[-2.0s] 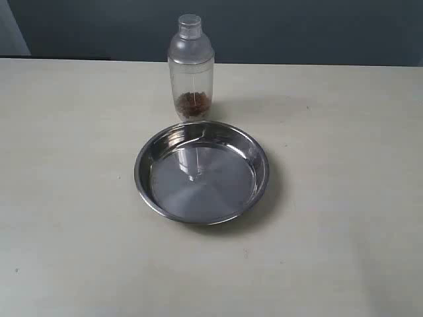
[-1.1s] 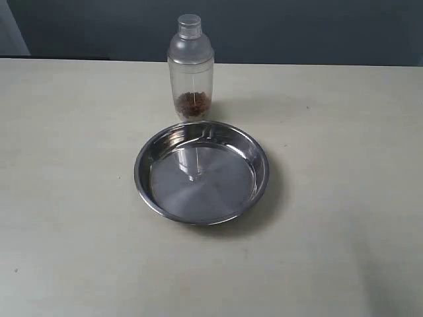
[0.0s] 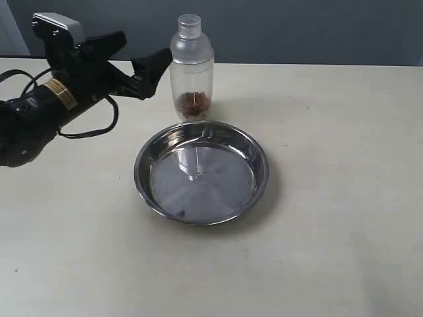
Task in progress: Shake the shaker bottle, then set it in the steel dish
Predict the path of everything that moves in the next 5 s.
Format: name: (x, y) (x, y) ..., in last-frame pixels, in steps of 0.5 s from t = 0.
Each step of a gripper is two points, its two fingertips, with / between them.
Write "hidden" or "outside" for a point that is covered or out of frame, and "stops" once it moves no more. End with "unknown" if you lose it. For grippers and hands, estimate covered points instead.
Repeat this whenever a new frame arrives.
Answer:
robot's left gripper: (130, 35)/(173, 51) (155, 47)/(195, 66) (151, 49)/(192, 67) (157, 46)/(195, 72) (156, 55)/(193, 75) outside/(216, 24) outside/(223, 17) (187, 12)/(223, 28) (189, 31)/(223, 46) (191, 43)/(223, 57) (192, 60)/(223, 72)

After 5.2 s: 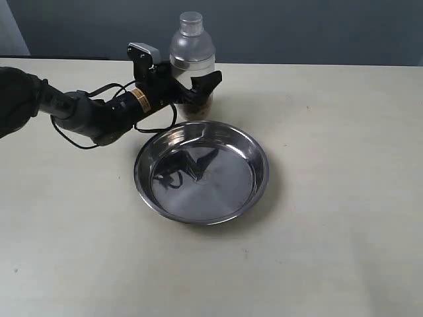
clear plastic shaker bottle: (193, 67) (196, 68) (199, 69) (201, 71) (201, 70) (189, 40) (182, 41) (183, 84) (174, 89) (160, 75) (152, 100)
robot's left gripper: (192, 60)/(223, 73) (199, 64)/(225, 77) (203, 69)/(227, 78) (206, 70)/(229, 82) (206, 69)/(229, 82) (198, 36)/(226, 46) (179, 59)/(206, 75) (180, 30)/(221, 58) (170, 47)/(213, 69) (169, 118)/(207, 142) (158, 45)/(204, 74)

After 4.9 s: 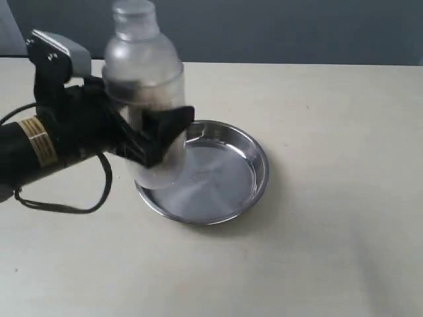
clear plastic shaker bottle: (147, 97) (172, 111) (135, 64) (181, 98) (167, 100) (156, 94) (178, 66) (189, 62) (189, 99) (198, 33) (197, 59)
robot's left gripper: (154, 80)/(197, 106) (178, 88)/(217, 116) (132, 57)/(183, 72) (170, 80)/(217, 106) (165, 84)/(213, 105) (168, 100)/(213, 122) (176, 18)/(231, 40) (190, 71)/(237, 92) (197, 89)/(242, 113) (206, 48)/(256, 73) outside/(264, 18)

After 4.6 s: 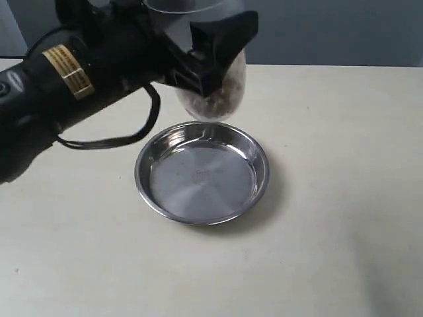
clear plastic shaker bottle: (200, 20) (197, 68) (194, 117) (187, 113) (183, 93) (194, 7) (185, 95) (189, 82) (193, 70) (197, 57) (198, 73)
robot's left gripper: (199, 6)/(257, 29) (199, 20)/(255, 46) (192, 102)/(237, 122) (186, 84)/(233, 109) (182, 12)/(239, 38) outside/(251, 8) (184, 80)/(231, 99) outside/(257, 17) (197, 80)/(244, 100) (199, 40)/(250, 58) (203, 1)/(259, 29)

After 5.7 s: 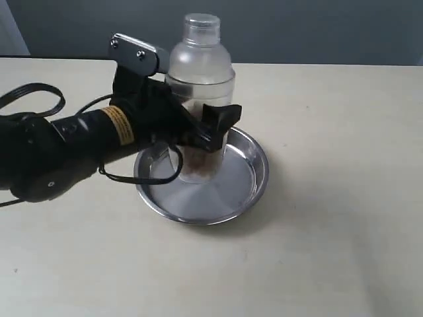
clear plastic shaker bottle: (200, 100) (202, 67) (208, 53) (225, 84) (208, 94) (189, 119) (201, 125) (205, 127) (201, 125) stops
robot's left gripper: (200, 81)/(246, 101) outside/(260, 5) (209, 35)/(259, 55) (224, 76)/(266, 96) (187, 75)/(230, 89) (183, 104)/(222, 119) (195, 107)/(232, 128) (204, 110)/(239, 136) (191, 103)/(234, 127) (194, 104)/(236, 129) (197, 104)/(240, 132)

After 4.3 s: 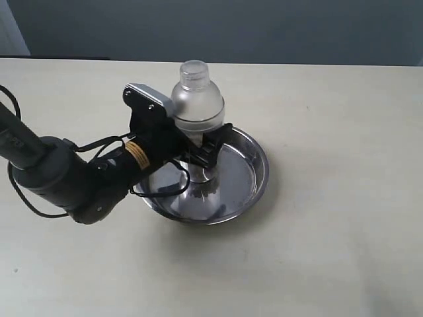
robot's left gripper: (188, 102)/(231, 125) (196, 104)/(239, 130) (197, 91)/(242, 120) (180, 45)/(231, 75) outside/(201, 13) outside outside outside outside outside outside

